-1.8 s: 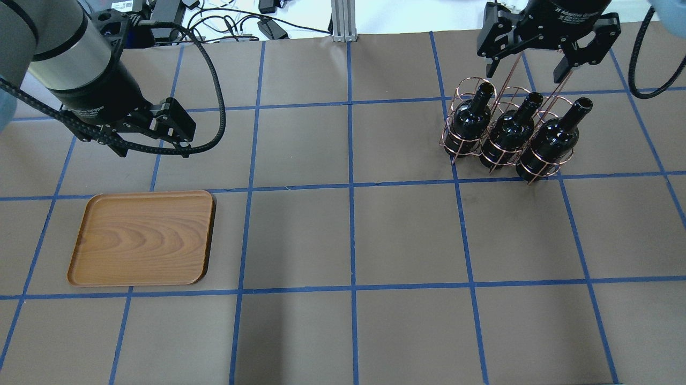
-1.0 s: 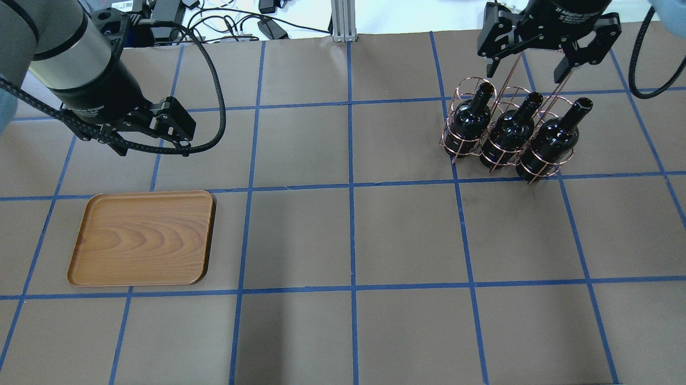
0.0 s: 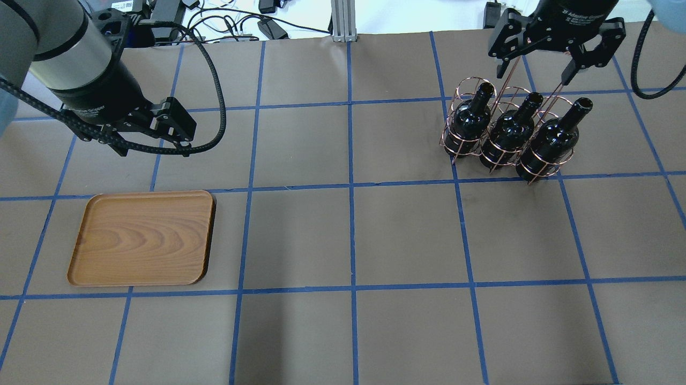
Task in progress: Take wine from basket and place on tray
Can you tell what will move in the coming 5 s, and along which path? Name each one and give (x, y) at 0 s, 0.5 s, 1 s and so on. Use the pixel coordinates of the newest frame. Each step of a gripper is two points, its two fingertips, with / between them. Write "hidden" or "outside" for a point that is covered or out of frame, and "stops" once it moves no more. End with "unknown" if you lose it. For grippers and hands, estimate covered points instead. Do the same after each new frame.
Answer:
robot's right gripper: (502, 74)/(562, 80) (511, 79)/(562, 86) (523, 87)/(563, 94) (526, 91)/(560, 97) (523, 92)/(556, 99) (520, 95)/(552, 101) (517, 98)/(550, 104) (516, 101)/(548, 106) stops

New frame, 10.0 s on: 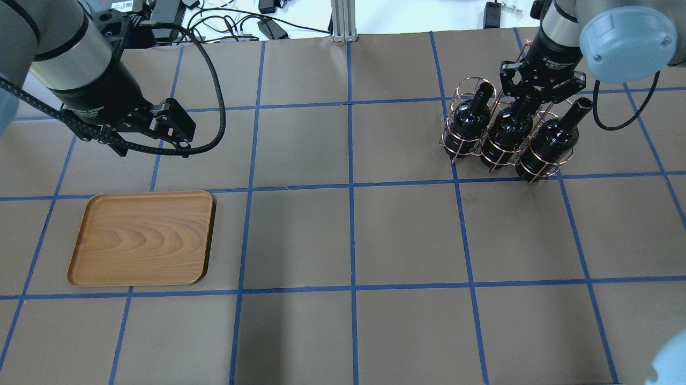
dark wine bottle: (509, 129) (522, 120) (525, 116) (508, 119) (434, 137) (380, 143) (352, 149) (343, 153) (340, 155) (334, 158) (329, 160)
robot's left gripper: (128, 152)/(185, 152) (128, 152)/(185, 152) (128, 151)/(185, 152) (128, 151)/(185, 152) (120, 146)/(178, 146) (107, 143)/(165, 141) stops
robot's right gripper: (515, 108)/(532, 110) (529, 96)/(548, 99) (552, 77)/(575, 79) (518, 87)/(542, 90) (429, 112)/(451, 116) (366, 121)/(385, 126) (337, 132)/(355, 136) (333, 140)/(349, 143) (331, 141)/(348, 144) (323, 147)/(339, 150) (320, 147)/(336, 150)

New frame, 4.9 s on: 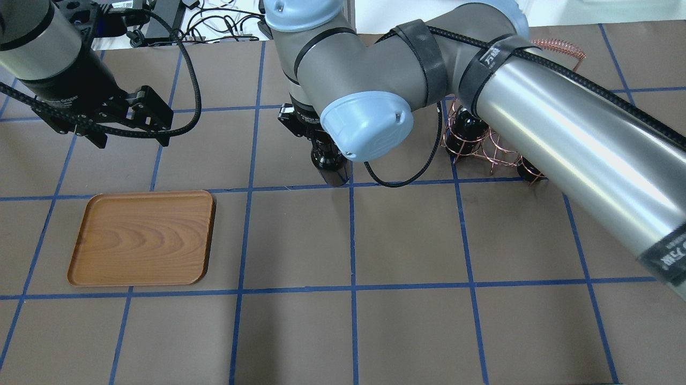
robot's left gripper: (107, 144)/(165, 141) (107, 143)/(165, 141) (107, 143)/(165, 141) (107, 143)/(164, 141) (107, 143)/(165, 141) (107, 144)/(165, 142) (129, 130)/(184, 129) (192, 115)/(245, 119) (265, 109)/(317, 117) (308, 128)/(355, 135) (307, 134)/(349, 147)
robot's right gripper: (320, 146)/(336, 150) (318, 151)/(334, 154) (315, 158)/(331, 161) (315, 160)/(331, 163) (312, 155)/(336, 159) (343, 103)/(394, 105) (428, 63)/(484, 60) (445, 66)/(502, 63) (446, 69)/(502, 66) stops

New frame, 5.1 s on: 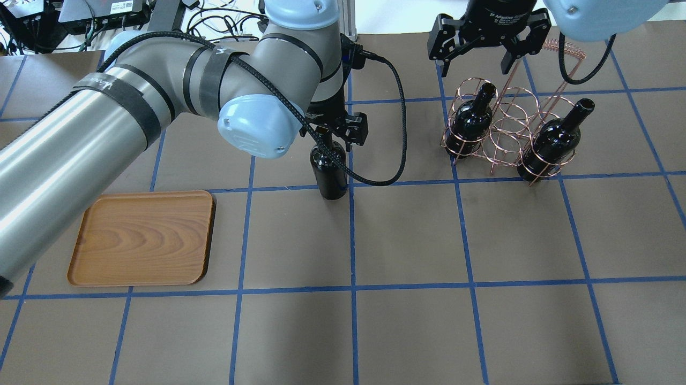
dark wine bottle: (329, 165) (329, 165) (320, 161) (296, 155) (210, 145) (142, 172) (119, 196) (114, 206) stops
robot's left gripper: (305, 133)/(347, 147) (310, 138)/(340, 147) (318, 141)/(333, 146) (284, 131)/(300, 135) (186, 115)/(203, 119) (106, 143)/(123, 147) (76, 174)/(91, 176) (70, 183)/(85, 185) (72, 183)/(87, 184) (72, 182)/(89, 184) (40, 181)/(87, 181)

